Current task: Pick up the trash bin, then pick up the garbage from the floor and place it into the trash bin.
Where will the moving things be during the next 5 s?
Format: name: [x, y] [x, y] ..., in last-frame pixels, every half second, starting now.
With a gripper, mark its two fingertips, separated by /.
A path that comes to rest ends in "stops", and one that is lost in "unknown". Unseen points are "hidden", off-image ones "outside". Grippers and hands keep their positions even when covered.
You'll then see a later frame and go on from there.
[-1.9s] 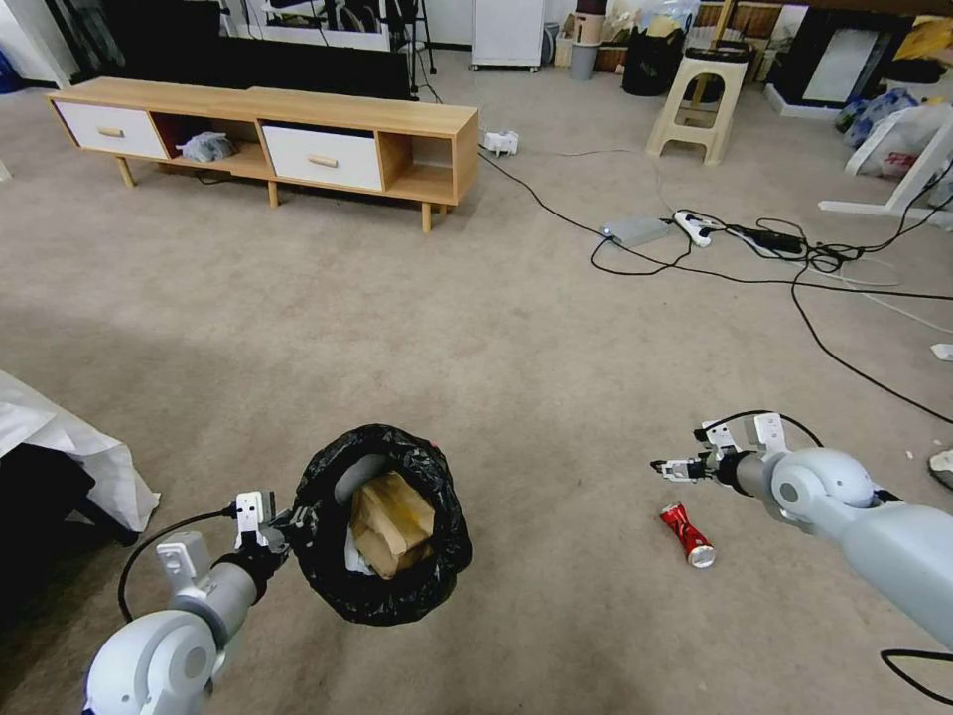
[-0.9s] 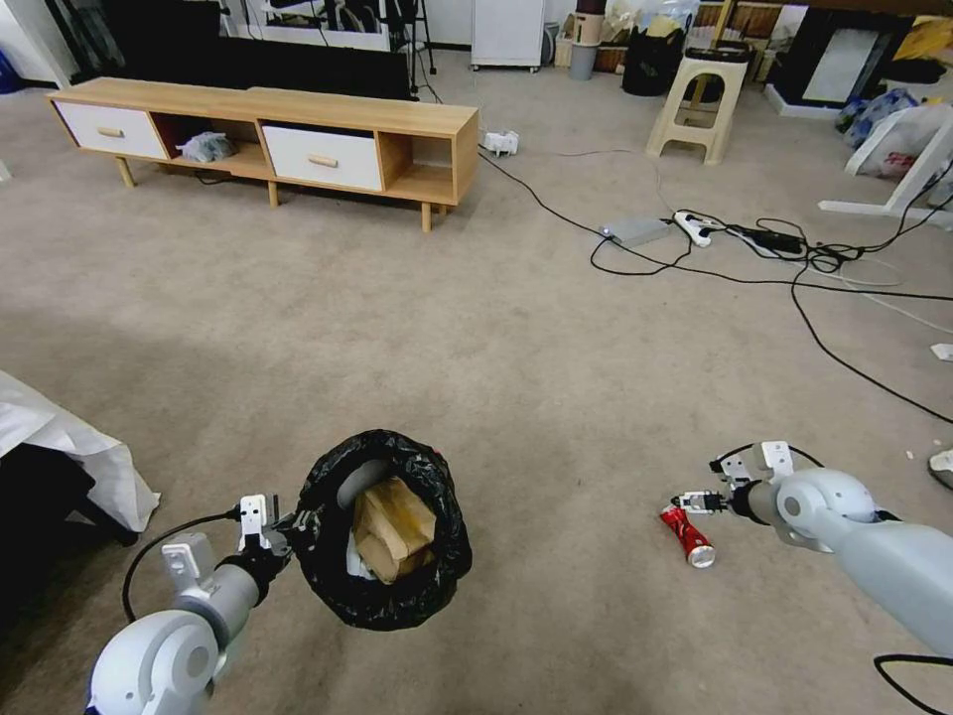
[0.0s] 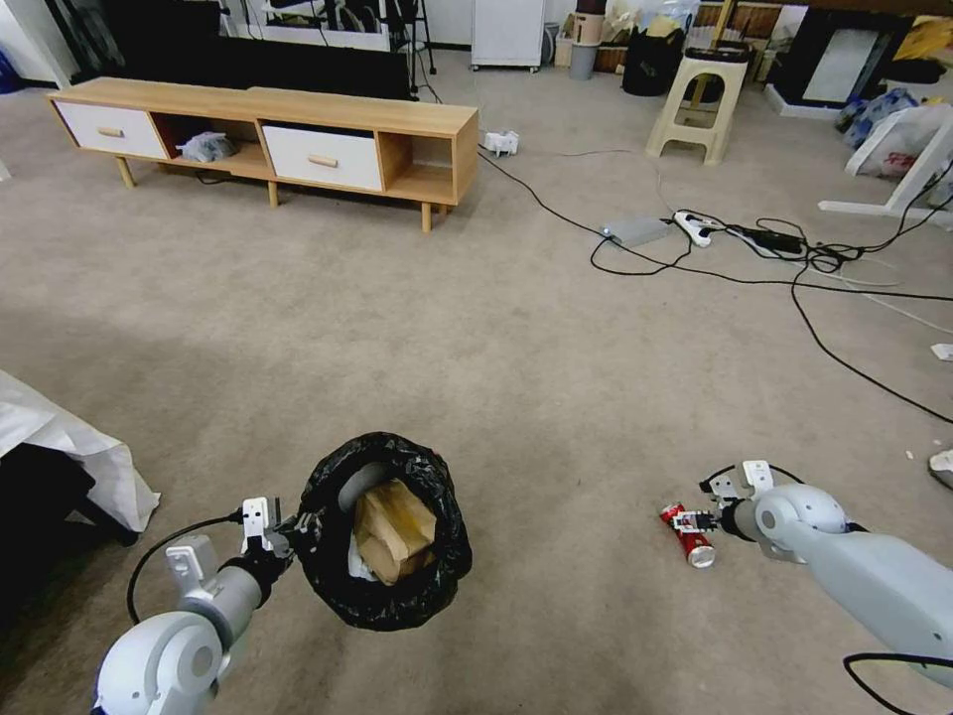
crushed red soda can: [686, 535] [686, 535] [686, 535] [686, 535] [678, 536] [670, 534] [683, 533] [699, 524] [706, 500] [706, 467] [694, 422]
robot's right gripper: [719, 517]/[670, 519] [717, 529]/[668, 529] [703, 526]/[656, 527] [705, 533]/[658, 533] [690, 531]/[654, 531] [682, 531]/[660, 532] [693, 534]/[677, 534] [704, 526]/[690, 526] [711, 499]/[697, 499] [714, 469]/[700, 469] [697, 416]/[682, 418]

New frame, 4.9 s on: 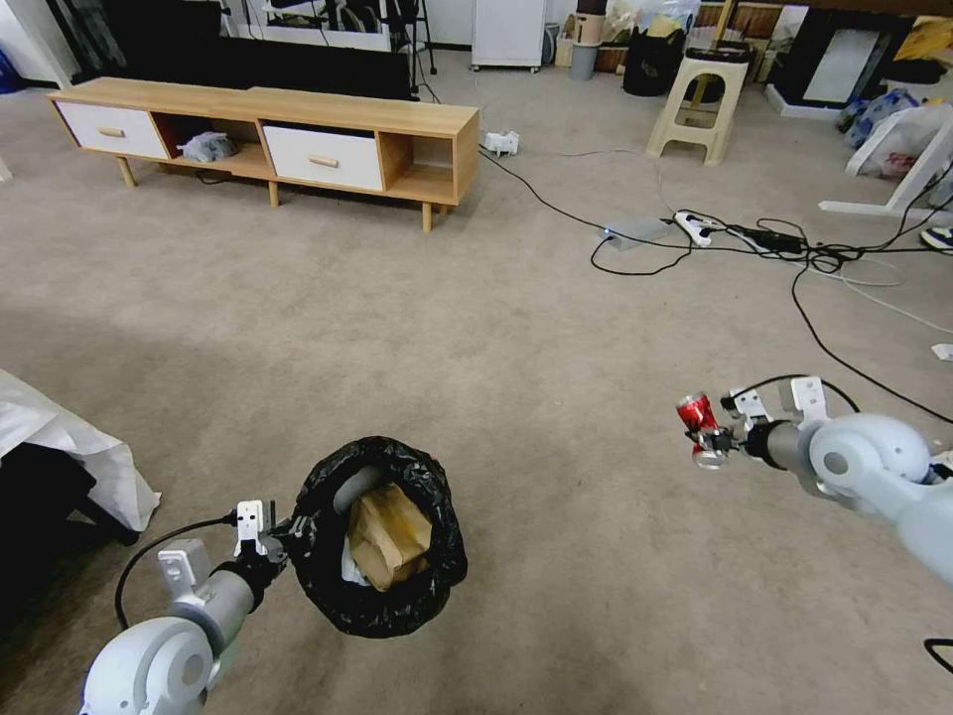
trash bin with black liner: [380, 536] [384, 542] [388, 544] [392, 547] [398, 551] [405, 556] [414, 565] [424, 568] [443, 567] [451, 563] [449, 560]
crushed red soda can: [701, 431] [667, 389] [604, 387] [541, 386] [511, 398] [482, 411] [458, 450] [442, 474] [434, 493] [431, 506] [433, 509]
robot's left gripper: [324, 503]/[324, 503] [328, 506]/[329, 506] [330, 506]/[330, 506] [336, 509]/[336, 509] [345, 513]/[346, 513] [350, 517]/[350, 517] [360, 524]/[360, 524] [369, 525]/[370, 525] [387, 524]/[388, 524] [394, 517]/[395, 517] [390, 514]/[390, 514]
robot's right gripper: [703, 426]/[688, 428] [662, 383]/[648, 387] [610, 370]/[597, 376] [539, 384]/[526, 395] [497, 397]/[486, 412] [480, 408]/[470, 427] [456, 446]/[449, 468] [435, 467]/[429, 490] [426, 485]/[421, 509] [427, 501]/[423, 525] [430, 499]/[426, 524]

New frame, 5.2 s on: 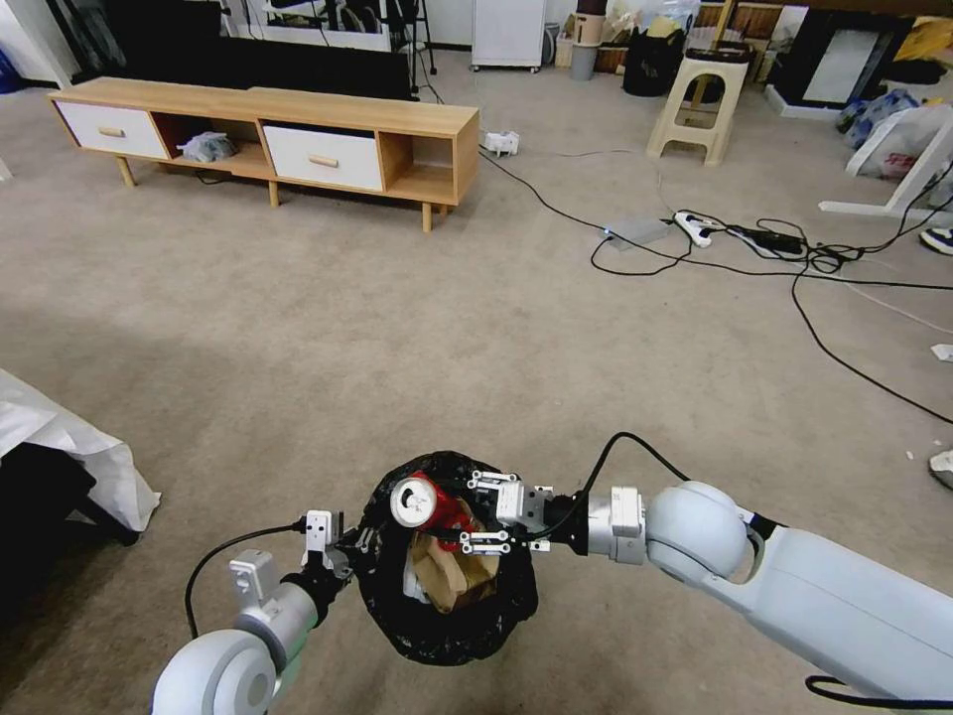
trash bin with black liner: [448, 559] [447, 557] [442, 557] [420, 554] [381, 552] [337, 545] [313, 539] [313, 537] stops
crushed red soda can: [435, 508] [430, 577] [424, 589] [404, 586] [367, 584] [327, 578] [306, 573] [306, 571] [308, 567] stops
robot's left gripper: [390, 513]/[390, 513] [389, 512]/[390, 512] [385, 511]/[386, 512] [364, 511]/[365, 511] [323, 516]/[324, 516] [260, 520]/[261, 520] [237, 517]/[238, 517] [244, 517]/[245, 517] [247, 513]/[248, 513] [244, 514]/[245, 514] [252, 512]/[253, 512]
robot's right gripper: [432, 486]/[424, 531] [443, 462]/[427, 545] [443, 461]/[427, 545] [451, 437]/[432, 521] [476, 406]/[451, 483] [491, 390]/[460, 460] [490, 388]/[458, 455] [493, 395]/[461, 461] [488, 400]/[456, 465] stops

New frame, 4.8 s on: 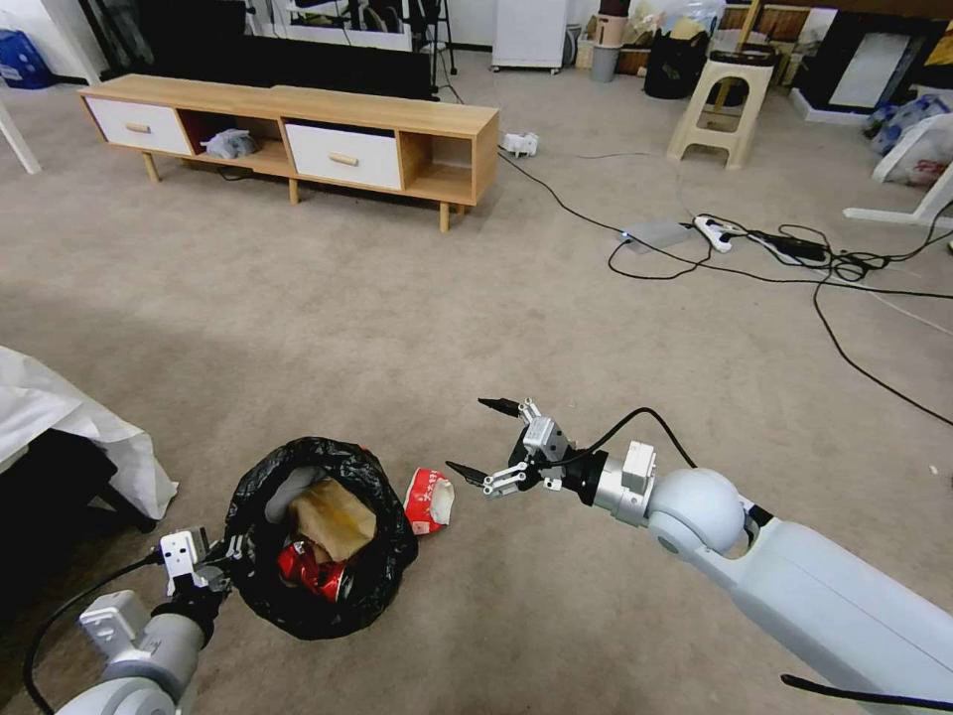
trash bin with black liner: [320, 538] [320, 535] [320, 532] [320, 529] [312, 531] [299, 531] [295, 524] stops
crushed red soda can: [314, 572] [314, 569] [314, 565] [313, 563] [305, 565] [291, 565] [287, 558] stops
crushed red paper cup: [427, 502] [436, 505] [442, 519] [442, 565] stops
robot's left gripper: [254, 516]/[255, 516] [254, 512]/[255, 512] [253, 511]/[254, 510] [255, 508]/[256, 507] [241, 512]/[242, 512] [228, 512]/[229, 512] [219, 509]/[220, 509] [219, 496]/[220, 496] [225, 490]/[226, 490] stops
robot's right gripper: [484, 403]/[452, 465] [489, 403]/[457, 464] [489, 405]/[457, 466] [488, 405]/[456, 466] [482, 422]/[451, 482] [481, 456]/[441, 494] [484, 484]/[441, 510] [482, 511]/[435, 530] [480, 540]/[430, 545] [462, 560]/[411, 556] [460, 563]/[409, 552]

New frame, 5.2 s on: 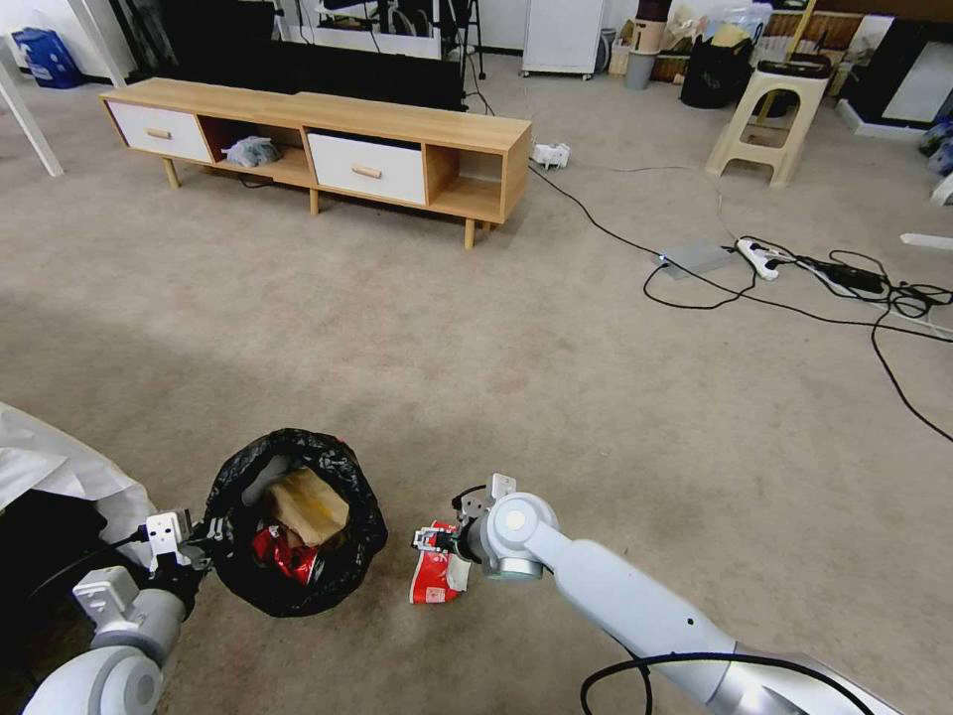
trash bin with black liner: [295, 521] [297, 518] [299, 514] [299, 504] [307, 493] [317, 483] [307, 465] [302, 431] [297, 417] [296, 421] [296, 431]
crushed red soda can: [286, 554] [289, 550] [292, 547] [291, 536] [299, 526] [310, 515] [301, 497] [296, 466] [294, 453] [293, 457] [293, 466]
robot's left gripper: [232, 500]/[233, 500] [234, 498]/[235, 498] [237, 491]/[238, 491] [237, 482]/[238, 482] [246, 471]/[247, 471] [255, 461]/[256, 461] [244, 444]/[244, 443] [238, 422]/[239, 421] [233, 395]/[233, 395] [231, 402]/[232, 402] [233, 412]/[234, 412]
robot's right gripper: [465, 556]/[415, 543] [471, 551]/[421, 538] [480, 550]/[431, 538] [480, 548]/[431, 536] [487, 548]/[437, 536] [494, 549]/[444, 538] [489, 550]/[439, 539] [490, 552]/[440, 541] [483, 554]/[432, 544] [479, 555]/[429, 544] [481, 549]/[432, 537]

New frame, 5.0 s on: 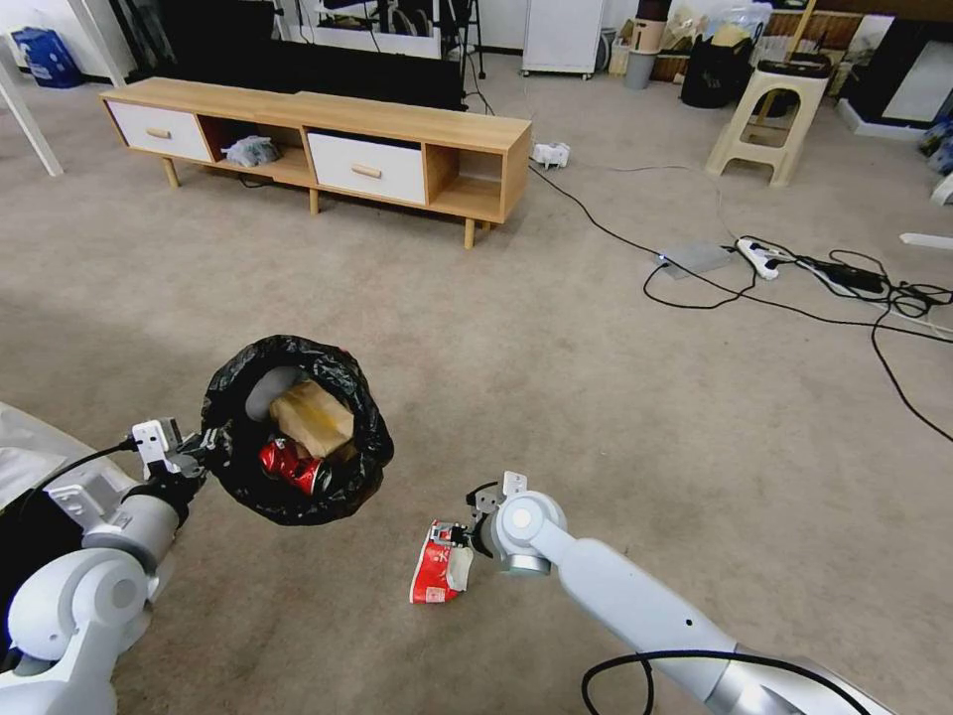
robot's right gripper: [481, 549]/[432, 537] [475, 551]/[427, 539] [482, 551]/[434, 540] [482, 551]/[435, 540] [482, 551]/[435, 541] [480, 553]/[433, 543] [480, 554]/[434, 545] [481, 555]/[436, 546] [478, 557]/[439, 550] [463, 556]/[449, 554] [453, 559]/[453, 559]

